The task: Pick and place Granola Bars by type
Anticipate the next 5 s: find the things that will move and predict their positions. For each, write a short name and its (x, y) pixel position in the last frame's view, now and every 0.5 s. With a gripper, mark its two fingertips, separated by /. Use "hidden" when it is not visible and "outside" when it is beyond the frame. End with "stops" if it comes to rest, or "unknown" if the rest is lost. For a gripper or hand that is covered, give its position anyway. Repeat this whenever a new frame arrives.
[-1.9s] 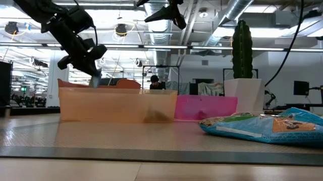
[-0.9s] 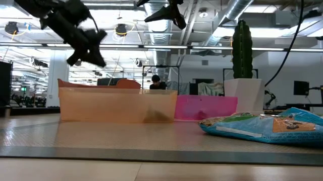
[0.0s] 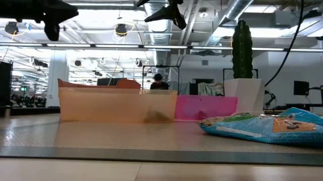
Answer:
robot's left gripper: (80, 13)/(79, 11) (86, 28)/(86, 26) (89, 37)/(89, 35) (86, 45)/(85, 43) (83, 44)/(82, 42) (80, 43)/(79, 41) stops
robot's right gripper: (138, 7)/(145, 21) (140, 11)/(147, 23) (143, 15)/(150, 27) (144, 15)/(151, 27) (144, 16)/(151, 27) (144, 15)/(151, 27) outside/(150, 14) (202, 38)/(206, 46) (274, 84)/(281, 83) (295, 82)/(314, 80) (299, 101)/outside

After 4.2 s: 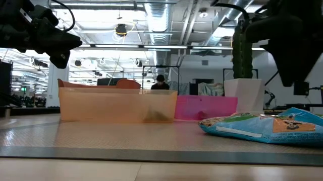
blue and red granola bar: hidden hidden hidden hidden hidden hidden (319, 111) (271, 86) (228, 70) (211, 63) (203, 62)
robot's right gripper: (289, 84)/(300, 81) (299, 84)/(322, 83) (301, 108)/outside (291, 120)/(313, 121) (297, 121)/(309, 121) (304, 121)/(306, 121) (297, 113)/(298, 113) (249, 89)/(250, 89) (212, 69)/(213, 69) (201, 62)/(201, 62) (196, 63)/(196, 63)

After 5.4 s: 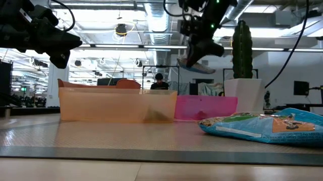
blue and red granola bar: (196, 66) (200, 77) (203, 88) (197, 104) (196, 108) (195, 111) stops
robot's right gripper: (188, 66)/(187, 66) (193, 83)/(193, 83) (195, 89)/(195, 89) (196, 90)/(194, 88) (196, 88)/(195, 86) (201, 75)/(202, 74) (211, 63)/(215, 66) (235, 55)/(240, 60) (277, 58)/(291, 64) (296, 103)/outside (279, 124)/(301, 124)

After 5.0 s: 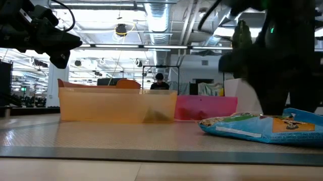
blue and orange granola bar: (303, 120) (302, 119) (300, 118) (281, 107) (234, 81) (187, 56) (153, 53) (133, 77) (122, 111) (118, 113) (118, 113)
robot's right gripper: (279, 124)/(301, 124) (285, 131)/(296, 130) (283, 128)/(290, 128) (264, 117)/(271, 118) (206, 69)/(212, 73) (167, 45)/(171, 50) (147, 51)/(150, 55) (131, 73)/(135, 76) (138, 91)/(142, 94) (137, 89)/(141, 92) (139, 70)/(149, 77)

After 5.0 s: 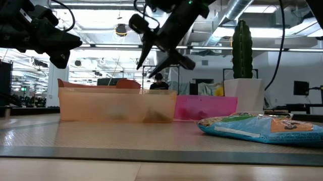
tan and orange granola bar: (262, 120) (262, 120) (262, 120) (262, 120) (262, 120) (262, 119) (260, 118) (244, 108) (203, 67) (162, 25) (150, 32)
blue, green and orange granola bar: (265, 131) (265, 131) (265, 131) (265, 131) (265, 131) (265, 131) (263, 131) (255, 132) stops
robot's right gripper: (139, 70)/(149, 77) (172, 65)/(191, 73) (207, 69)/(229, 73) (232, 98)/(258, 102) (233, 119)/(260, 123) (237, 122)/(255, 125) (244, 123)/(247, 123) (226, 114)/(227, 114) (163, 49)/(163, 49) (150, 25)/(150, 25) (147, 35)/(147, 35)

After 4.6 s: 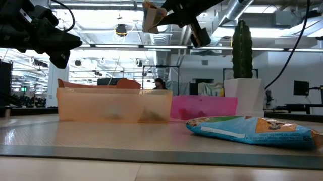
tan and orange granola bar: (153, 17) (149, 35) (144, 53) (139, 71) (139, 77) (139, 86) (136, 98) (132, 114) stops
robot's right gripper: (150, 25)/(150, 25) (143, 39)/(143, 39) (131, 66)/(131, 66) (140, 73)/(140, 73) (140, 74)/(140, 74) (139, 90)/(139, 90) (139, 90)/(140, 90) (137, 89)/(142, 92) (135, 85)/(140, 88) (125, 51)/(130, 56) (162, 19)/(170, 32)

